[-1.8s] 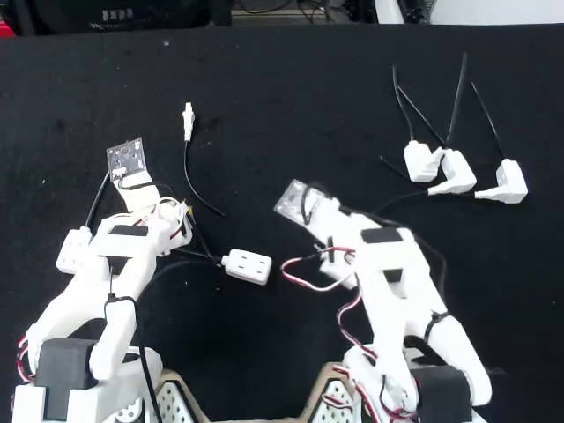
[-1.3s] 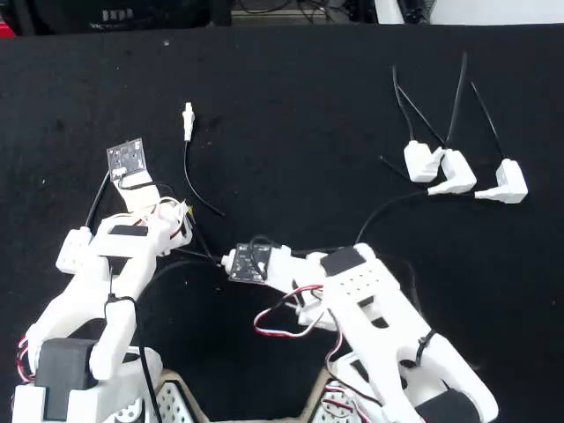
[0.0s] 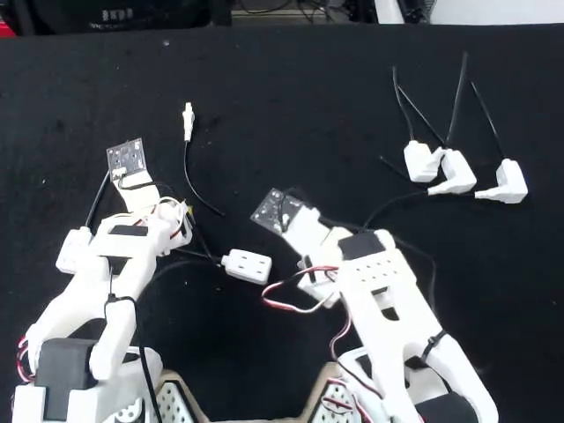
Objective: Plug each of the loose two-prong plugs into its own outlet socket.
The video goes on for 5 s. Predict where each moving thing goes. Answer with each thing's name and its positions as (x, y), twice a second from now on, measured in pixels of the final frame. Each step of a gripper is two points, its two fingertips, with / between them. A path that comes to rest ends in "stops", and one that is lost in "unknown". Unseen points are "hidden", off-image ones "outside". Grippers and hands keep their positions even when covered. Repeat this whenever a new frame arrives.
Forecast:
white two-prong plug with black cord: (318, 275) hidden (317, 278) (313, 283) (312, 285) (312, 286) hidden hidden hidden hidden hidden
left gripper: (190, 208)/(167, 214) (190, 208)/(167, 214) (190, 208)/(167, 214) (190, 208)/(167, 214) (190, 208)/(167, 214) (190, 208)/(167, 214) (188, 211)/(165, 216) (188, 209)/(161, 216) (208, 209)/(177, 215) (220, 218)/(188, 219) (225, 222)/(194, 220)
right gripper: (312, 285)/(326, 265) (309, 292)/(322, 272) (311, 289)/(324, 269) (308, 293)/(321, 273) (307, 295)/(320, 275) (307, 295)/(320, 275) (301, 284)/(315, 263) (264, 277)/(279, 258) (240, 278)/(256, 258) (242, 278)/(258, 258) (244, 281)/(260, 261)

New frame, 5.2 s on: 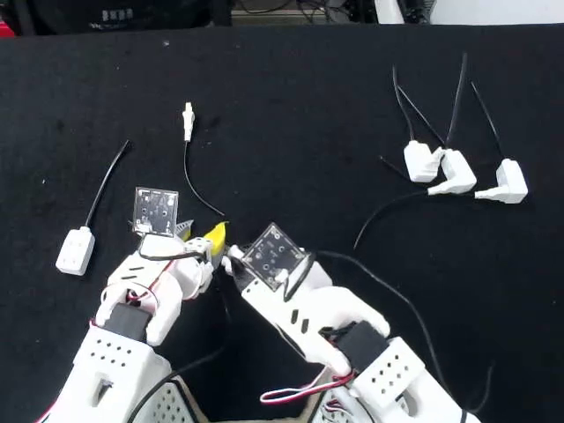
white two-prong plug with black cord: hidden (245, 298) hidden hidden hidden hidden (323, 250) hidden hidden hidden hidden
left gripper: (226, 221)/(194, 220) (219, 225)/(187, 224) (150, 211)/(136, 216) (95, 199)/(95, 210) (95, 199)/(95, 210) (98, 198)/(97, 209) stops
right gripper: (244, 283)/(260, 263) (241, 304)/(256, 283) (240, 316)/(252, 294) (237, 321)/(247, 299) (249, 298)/(261, 277) (291, 274)/(306, 253) (316, 263)/(332, 245) (313, 270)/(328, 251) (309, 276)/(324, 256) (309, 273)/(324, 254) (309, 271)/(324, 252)

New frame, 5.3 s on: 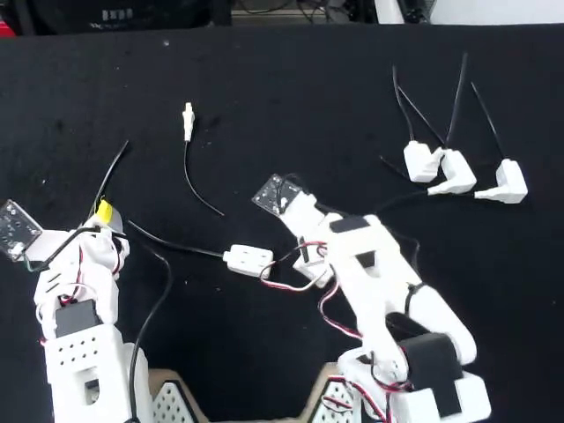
left gripper: (102, 197)/(101, 209) (102, 197)/(101, 209) (107, 197)/(103, 208) (127, 199)/(116, 208) (202, 209)/(172, 213) (237, 230)/(207, 227) (241, 231)/(209, 227) (240, 229)/(208, 226) stops
right gripper: (309, 270)/(324, 251) (308, 263)/(323, 245) (312, 264)/(327, 246) (302, 269)/(318, 250) (251, 284)/(266, 264) (245, 286)/(260, 266) (247, 289)/(262, 268) (248, 287)/(263, 267) stops

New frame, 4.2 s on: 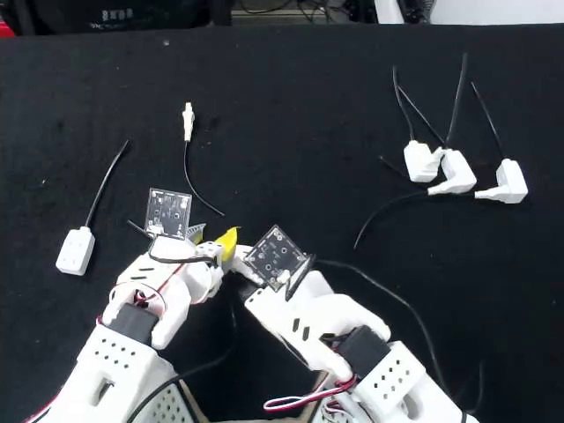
white two-prong plug with black cord: hidden hidden hidden hidden hidden hidden hidden (263, 281) hidden (275, 256) hidden
left gripper: (237, 226)/(206, 224) (237, 226)/(206, 223) (237, 226)/(206, 223) (236, 225)/(205, 222) (235, 226)/(203, 224) (229, 226)/(197, 225) (193, 210)/(163, 215) (193, 220)/(167, 225) (204, 243)/(178, 246) (207, 246)/(177, 248) (207, 229)/(177, 233)
right gripper: (248, 285)/(264, 265) (248, 284)/(265, 264) (248, 283)/(265, 263) (248, 283)/(265, 263) (249, 283)/(266, 263) (250, 284)/(267, 264) (256, 288)/(272, 268) (260, 288)/(275, 268) (270, 276)/(285, 256) (264, 269)/(280, 249) (241, 276)/(257, 257)

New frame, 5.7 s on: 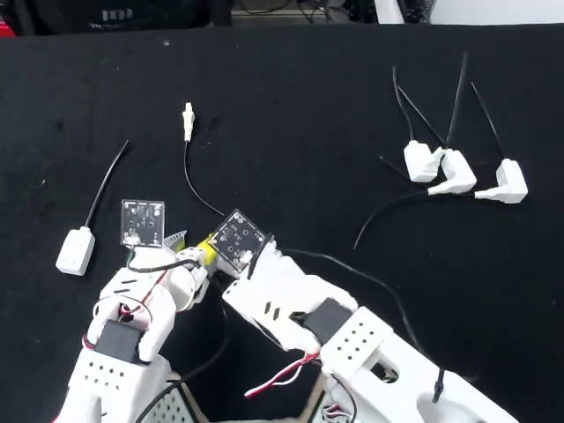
white outlet socket with black cord: (236, 263) (236, 263) (236, 263) (236, 263) (236, 263) (237, 263) (241, 263) (246, 260) (247, 259) hidden hidden
white two-prong plug with black cord: hidden hidden hidden hidden hidden hidden (245, 280) (237, 283) (229, 285) (222, 284) (212, 291)
left gripper: (218, 232)/(187, 231) (218, 233)/(187, 234) (219, 232)/(188, 233) (218, 231)/(187, 232) (218, 231)/(187, 231) (219, 232)/(187, 232) (222, 236)/(190, 236) (186, 226)/(160, 233) (131, 216)/(120, 229) (129, 217)/(119, 229) (110, 219)/(104, 232)
right gripper: (230, 278)/(247, 259) (230, 278)/(247, 259) (231, 279)/(248, 259) (234, 281)/(251, 262) (234, 281)/(252, 263) (234, 281)/(252, 263) (235, 285)/(253, 266) (234, 293)/(250, 274) (227, 297)/(242, 276) (219, 296)/(231, 274) (209, 302)/(220, 280)

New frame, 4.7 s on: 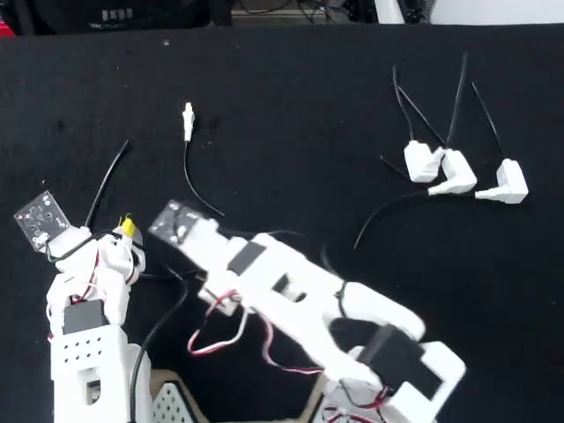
white two-prong plug with black cord: (219, 284) (207, 295) (286, 238) hidden hidden hidden hidden hidden hidden hidden hidden
left gripper: (128, 217)/(118, 229) (98, 221)/(95, 234) (96, 221)/(94, 234) (116, 218)/(109, 232) stops
right gripper: (215, 295)/(227, 273) (205, 307)/(215, 284) (282, 249)/(298, 231) (323, 239)/(343, 225) (328, 229)/(348, 215) (309, 240)/(327, 224) (296, 248)/(314, 231) (285, 255)/(302, 237) (287, 257)/(304, 240) (297, 257)/(314, 240) (305, 257)/(323, 241)

